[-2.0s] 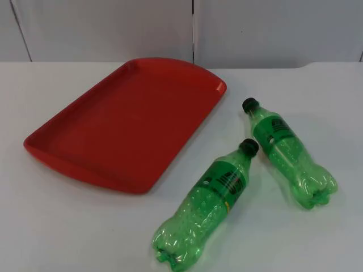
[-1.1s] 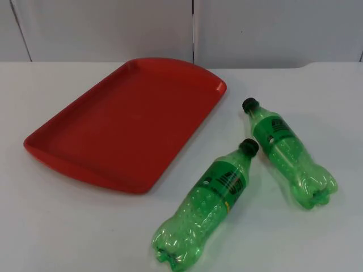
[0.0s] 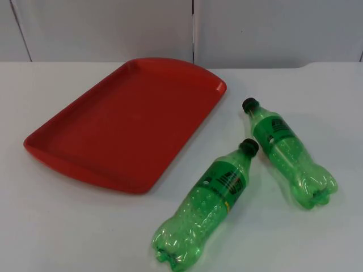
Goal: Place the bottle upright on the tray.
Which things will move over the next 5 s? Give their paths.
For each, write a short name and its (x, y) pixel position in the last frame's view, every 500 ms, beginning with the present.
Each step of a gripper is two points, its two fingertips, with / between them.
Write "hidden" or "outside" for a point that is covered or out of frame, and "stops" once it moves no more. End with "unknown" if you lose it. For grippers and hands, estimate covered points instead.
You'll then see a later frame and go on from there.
robot's left gripper: outside outside outside outside outside outside outside (136, 33)/(191, 51) (178, 95)/(230, 119) (191, 141)/(240, 163) (203, 177)/(250, 206)

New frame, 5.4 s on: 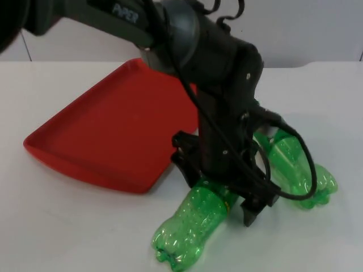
green plastic bottle: (204, 206) (204, 206) (205, 207) (200, 201) (207, 136) (225, 63) hidden hidden (95, 7) (105, 14) (102, 30)
green plastic bottle: (290, 154) (290, 154) (294, 154) (306, 151) (316, 148) (315, 148) (313, 149) stops
robot's left gripper: (205, 191)/(250, 220) (211, 188)/(254, 217) (213, 189)/(255, 219) (219, 195)/(242, 211) (212, 141)/(234, 158) outside outside outside outside outside outside

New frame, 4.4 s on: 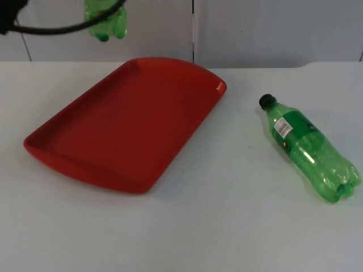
green plastic bottle: (105, 11) (103, 27) (101, 44) (103, 64) (104, 69) (100, 70) stops
robot's left gripper: outside outside (90, 12)/(116, 18) (97, 46)/(120, 51) (98, 47)/(122, 52) (94, 47)/(128, 54) (92, 46)/(135, 57) (81, 58)/(126, 69) (76, 80)/(121, 91) (53, 54)/(105, 64) (6, 11)/(70, 21)

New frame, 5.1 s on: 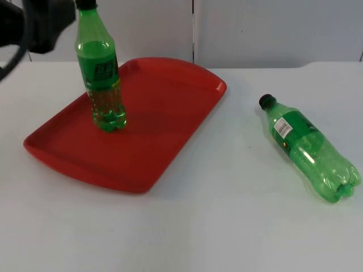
robot's left gripper: outside/(58, 8) outside outside outside outside outside outside outside stops

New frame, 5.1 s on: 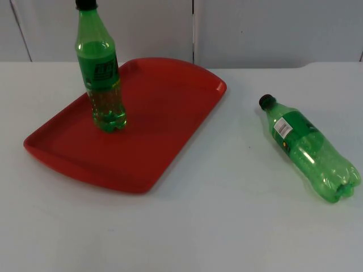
green plastic bottle: (310, 150) (310, 150) (310, 150) (310, 150) (310, 150) (310, 150) (310, 150) (310, 150) (310, 150) (310, 150) (298, 105)
robot's right gripper: outside outside outside outside outside (337, 58)/outside (279, 85)/(327, 81) (272, 129)/(316, 122) (267, 146)/(310, 140) (279, 146)/(301, 143) (265, 95)/(287, 92)

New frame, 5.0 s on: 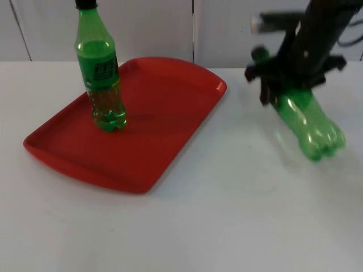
green plastic bottle: (298, 105) (296, 2) hidden hidden (184, 3) (176, 14) (173, 25) (171, 34) (172, 41) (171, 45) (168, 45)
robot's right gripper: (265, 95)/(287, 92) outside outside outside outside outside (152, 4)/outside (152, 25)/(172, 19) (158, 30)/(178, 26) (154, 32)/(182, 26) (145, 32)/(184, 22)

